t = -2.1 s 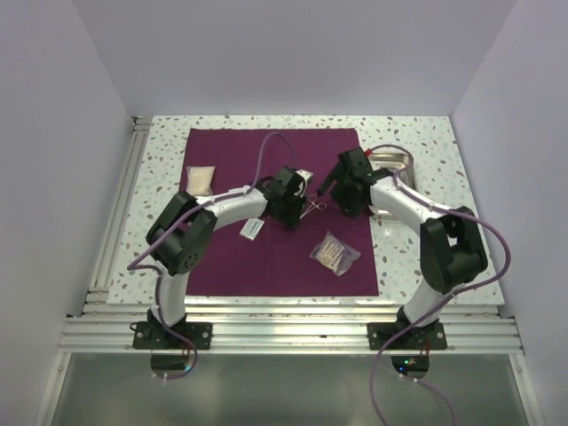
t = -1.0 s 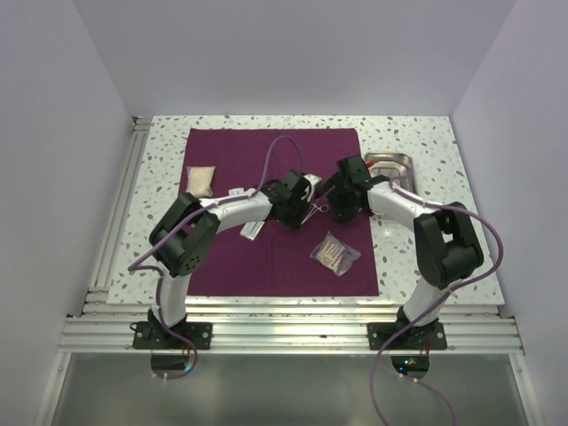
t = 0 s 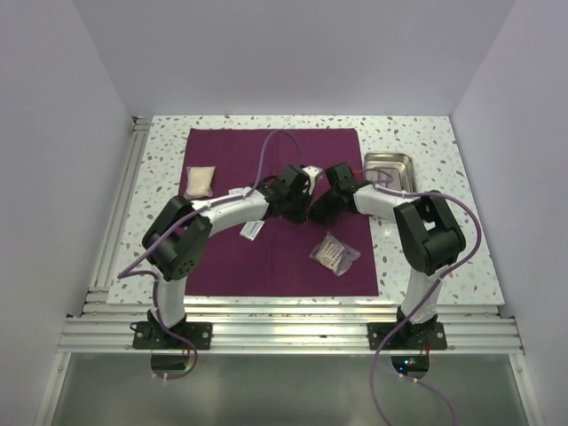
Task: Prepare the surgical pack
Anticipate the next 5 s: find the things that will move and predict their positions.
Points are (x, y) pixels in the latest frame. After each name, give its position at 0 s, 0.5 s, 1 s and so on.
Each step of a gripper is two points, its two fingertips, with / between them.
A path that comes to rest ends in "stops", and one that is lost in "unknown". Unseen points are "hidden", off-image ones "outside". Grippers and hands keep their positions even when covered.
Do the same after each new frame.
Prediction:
steel scissors: (318, 212) (320, 209) (369, 179) (384, 177) (381, 182) (380, 183) hidden hidden hidden hidden hidden
clear bag of swabs: (335, 254) (335, 254) (335, 254) (335, 254) (335, 254) (335, 254) (335, 254) (338, 245) (343, 230) (349, 215) (363, 198)
robot's left gripper: (306, 219)/(306, 219) (292, 204)/(307, 209) (270, 203)/(287, 207) (263, 210)/(279, 214) (262, 209)/(278, 213) (262, 209)/(278, 213) (253, 208)/(270, 211) stops
robot's right gripper: (309, 215)/(310, 217) (311, 213)/(312, 214) (346, 172)/(347, 172) (379, 176)/(379, 176) (379, 182)/(380, 182) (384, 186)/(390, 188) (345, 185)/(360, 184) (325, 227)/(342, 222) (330, 246)/(339, 243) (337, 228)/(337, 228) (384, 179)/(384, 179)

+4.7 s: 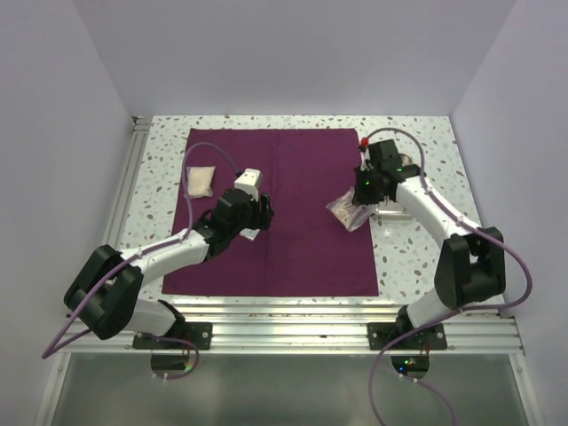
clear bag of swabs: (351, 209) (369, 192) (384, 178) stops
small white packet: (252, 228) (252, 228) (252, 228) (252, 228) (252, 228) (252, 228) (253, 226) (259, 221) (315, 196) (389, 191) (384, 200)
robot's left gripper: (256, 209)/(273, 212) (256, 209)/(273, 212) (255, 210)/(272, 213) (251, 208)/(269, 211) (237, 210)/(254, 209) (233, 228)/(237, 227) (240, 230)/(243, 229) (231, 230)/(242, 228) (224, 225)/(237, 224) stops
robot's right gripper: (354, 202)/(354, 202) (388, 179)/(388, 179) (389, 172)/(389, 172) (386, 165)/(395, 172) (312, 187)/(324, 189) (262, 217)/(273, 219) (255, 221)/(264, 223) (260, 221)/(260, 221) (335, 172)/(335, 172) (399, 186)/(399, 186) (396, 185)/(405, 196)

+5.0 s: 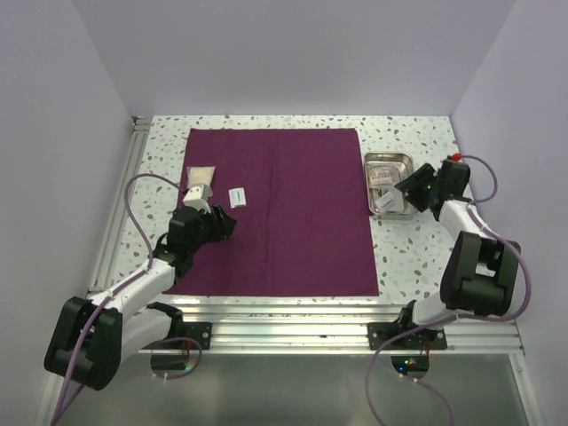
small white packet: (384, 200) hidden (384, 200) (384, 200) (384, 200) hidden (393, 208) stops
small white packet: (237, 197) (237, 197) (237, 197) (238, 196) (239, 195) (247, 195) (327, 180) (378, 181) (385, 193) (384, 207) (384, 207)
robot's left gripper: (222, 222)/(235, 221) (221, 210)/(234, 207) (227, 199)/(232, 198) (231, 197)/(232, 196) (233, 195)/(233, 195) (227, 204)/(233, 201) (222, 197)/(231, 194) (221, 198)/(231, 194) (220, 196)/(231, 192) (202, 195)/(223, 187) (200, 184)/(213, 181)
robot's right gripper: (396, 185)/(405, 196) (307, 191)/(319, 193) (245, 202)/(259, 204) (234, 192)/(247, 196) (242, 195)/(244, 196) (247, 197)/(247, 197) (320, 169)/(320, 169) (386, 180)/(386, 180) (388, 183)/(391, 190) (393, 177)/(401, 188) (387, 178)/(395, 189)

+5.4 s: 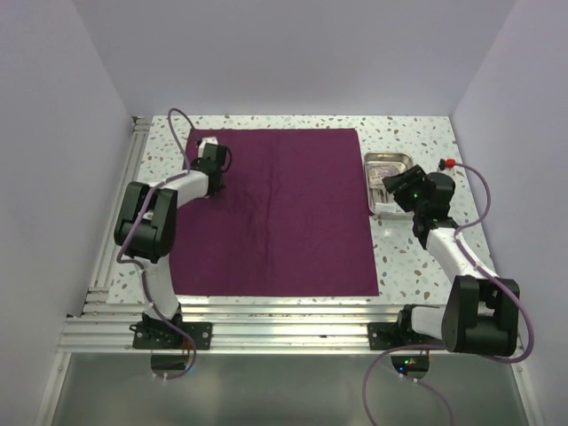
cream gauze pouch: (200, 181) (250, 172) (274, 184) (285, 189) (309, 186) (370, 176) (391, 185) (394, 189) (395, 195) (396, 200) (397, 200)
robot's left gripper: (209, 186)/(209, 186) (251, 173)/(251, 173) (275, 191)/(275, 191) (287, 194)/(287, 194) (280, 196)/(288, 199) (267, 191)/(278, 194) (262, 194)/(274, 197) (254, 193)/(266, 196) (243, 189)/(256, 190) (239, 203)/(252, 205) (245, 206)/(257, 208)
robot's right gripper: (384, 179)/(392, 189) (335, 173)/(348, 181) (294, 172)/(310, 181) (279, 182)/(295, 190) (288, 185)/(293, 188) (367, 168)/(371, 173) (398, 180)/(400, 184) (396, 173)/(402, 187) (412, 172)/(421, 193) (405, 163)/(421, 175) (400, 186)/(415, 194)

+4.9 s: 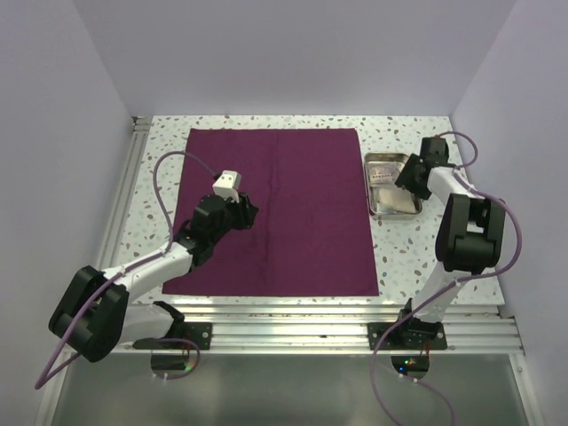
clear bag of swabs: (384, 178) (386, 177) (386, 177) (395, 171) (407, 166) (408, 170) (391, 180) (355, 195) (331, 207) (320, 212) (319, 211)
small white packet: (384, 207) (386, 207) (386, 207) (383, 199) (379, 191) (379, 194) (364, 206) (332, 224) (306, 238) (293, 244) (293, 242)
cream gauze pouch: (397, 200) (398, 200) (399, 200) (395, 193) (391, 186) (392, 190) (377, 201) (344, 219) (320, 235) (308, 241) (306, 240)
steel tray: (392, 185) (394, 185) (394, 185) (396, 181) (399, 178) (399, 182) (383, 193) (349, 209) (324, 222) (312, 228) (311, 226)
robot's left gripper: (245, 206)/(257, 208) (245, 206)/(257, 207) (244, 206)/(257, 208) (244, 206)/(257, 208) (244, 206)/(256, 208) (244, 206)/(256, 207) (244, 206)/(256, 207) (245, 206)/(257, 208) (244, 205)/(256, 207) (242, 205)/(254, 206) (227, 205)/(247, 205)
robot's right gripper: (400, 185)/(415, 193) (403, 179)/(420, 187) (407, 172)/(424, 178) (418, 180)/(421, 181) (419, 187)/(427, 192) (419, 191)/(420, 191) (420, 199)/(420, 199) (372, 215)/(372, 215) (342, 238)/(342, 238) (324, 228)/(337, 237) (326, 182)/(350, 187)

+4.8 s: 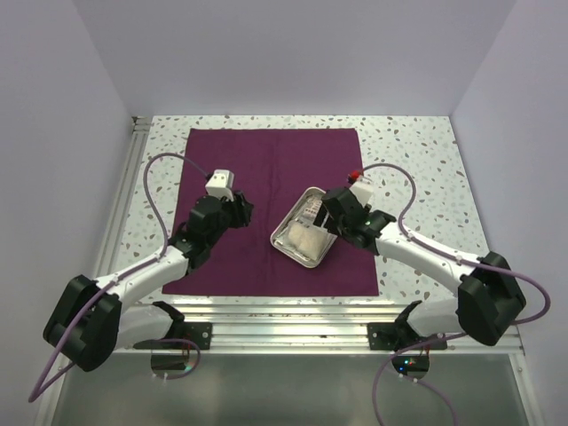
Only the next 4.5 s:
clear bag of swabs: (319, 211) (319, 211) (319, 211) (319, 211) (319, 211) (357, 221) (369, 224) (368, 224) (348, 224) (331, 224)
small white packet: (293, 242) (293, 242) (293, 242) (293, 242) (293, 242) (319, 239) (328, 238) (326, 238) (305, 234) (286, 230)
cream gauze pouch: (306, 240) (306, 240) (306, 240) (306, 240) (306, 240) (330, 236) (337, 234) (335, 234) (314, 230) (294, 227)
steel tray: (311, 226) (311, 226) (311, 226) (311, 226) (311, 226) (343, 227) (352, 227) (350, 227) (330, 225) (312, 224)
purple cloth: (272, 212) (272, 212) (272, 212) (272, 212) (272, 212) (309, 207) (320, 206) (320, 206) (309, 205) (299, 205)
robot's left gripper: (237, 203)/(252, 204) (211, 213)/(229, 208) (199, 223)/(218, 217) (196, 223)/(214, 216) (194, 222)/(212, 216) (197, 226)/(219, 219) (204, 231)/(221, 222) (213, 212)/(215, 210) (193, 196)/(193, 196) (187, 184)/(187, 184)
robot's right gripper: (319, 217)/(341, 225) (353, 151)/(375, 159) (343, 162)/(362, 168) (347, 166)/(362, 170) (354, 169)/(354, 169) (417, 201)/(417, 201) (412, 199)/(412, 199) (409, 200)/(409, 200) (392, 204)/(392, 204) (393, 212)/(394, 213)

